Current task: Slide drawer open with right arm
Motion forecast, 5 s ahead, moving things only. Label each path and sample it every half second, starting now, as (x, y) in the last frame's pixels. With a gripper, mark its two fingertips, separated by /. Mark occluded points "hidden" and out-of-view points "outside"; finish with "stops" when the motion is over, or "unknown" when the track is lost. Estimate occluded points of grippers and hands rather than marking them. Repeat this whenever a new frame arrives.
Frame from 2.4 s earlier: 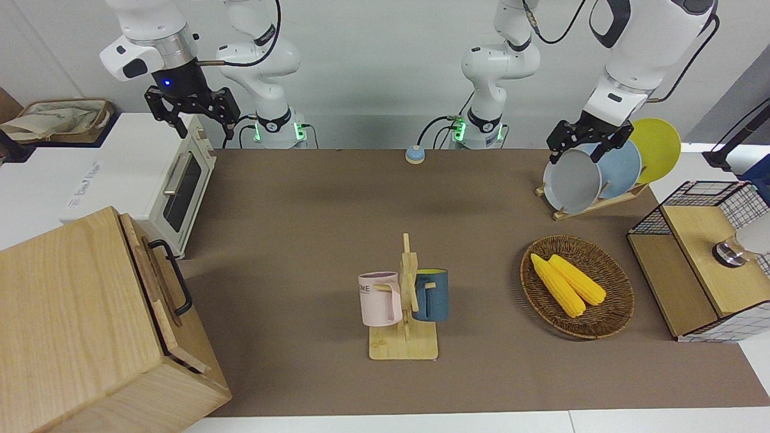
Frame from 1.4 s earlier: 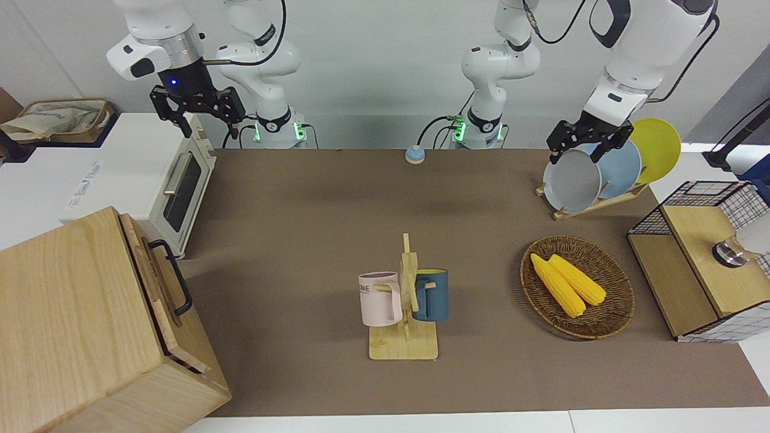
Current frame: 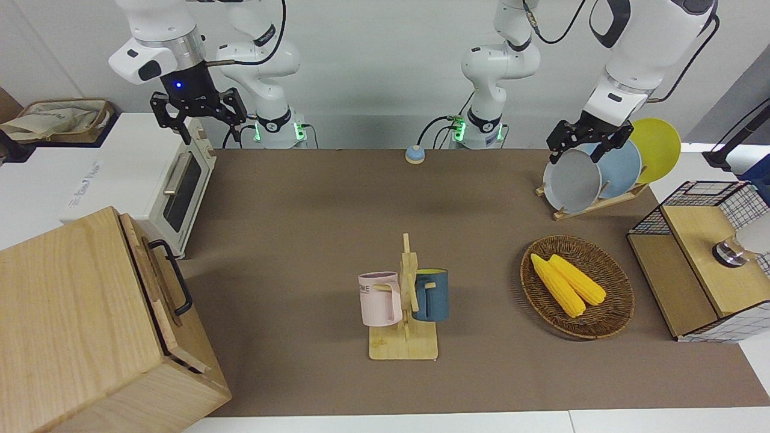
robot's right gripper: (192, 142)/(238, 139) (194, 164)/(240, 158) (194, 185)/(239, 176) (195, 195)/(240, 186) (191, 201)/(237, 192) (180, 213)/(227, 206) (176, 220)/(221, 221) (157, 229)/(198, 238) (171, 247)/(205, 261) (164, 253)/(194, 269) (155, 252)/(182, 270)

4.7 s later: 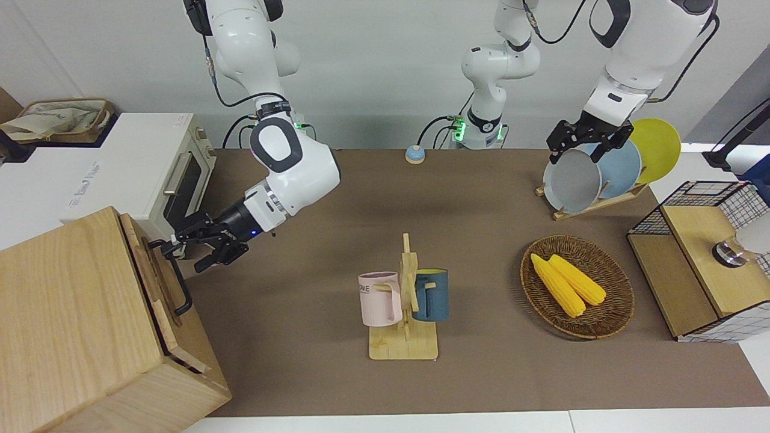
wooden drawer with black handle: (99, 321) (99, 321) (99, 321) (99, 321) (102, 320) (124, 309) (146, 298) (172, 285) (198, 272) (211, 266) (218, 263)
small green packet: hidden hidden hidden hidden hidden hidden hidden (186, 263) (213, 249) (226, 242) (235, 239)
robot's right gripper: (158, 250)/(186, 268) (156, 255)/(183, 273) (157, 258)/(181, 277) (153, 259)/(165, 271) (160, 264)/(164, 267) (170, 259)/(173, 262) (191, 247)/(193, 251) (228, 227)/(231, 231) (252, 210)/(255, 216) (266, 199)/(270, 206) (270, 182)/(277, 197)

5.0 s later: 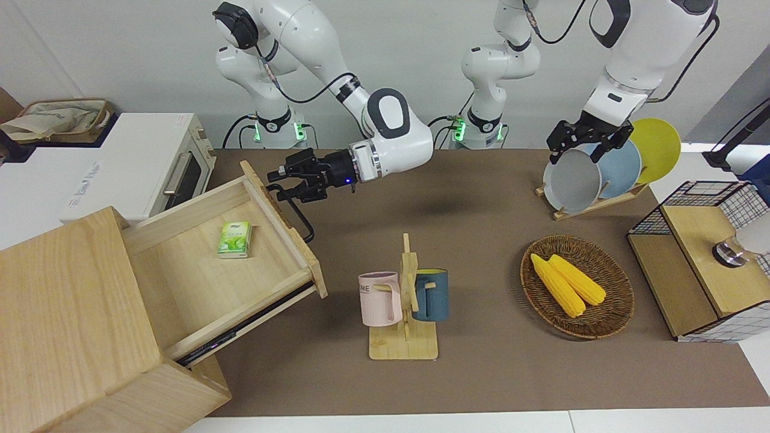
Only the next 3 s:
robot's right gripper: (270, 182)/(277, 197) (274, 169)/(285, 192) (281, 161)/(300, 182) (262, 157)/(300, 167) (232, 156)/(275, 159) (218, 155)/(260, 155) (211, 155)/(253, 155)

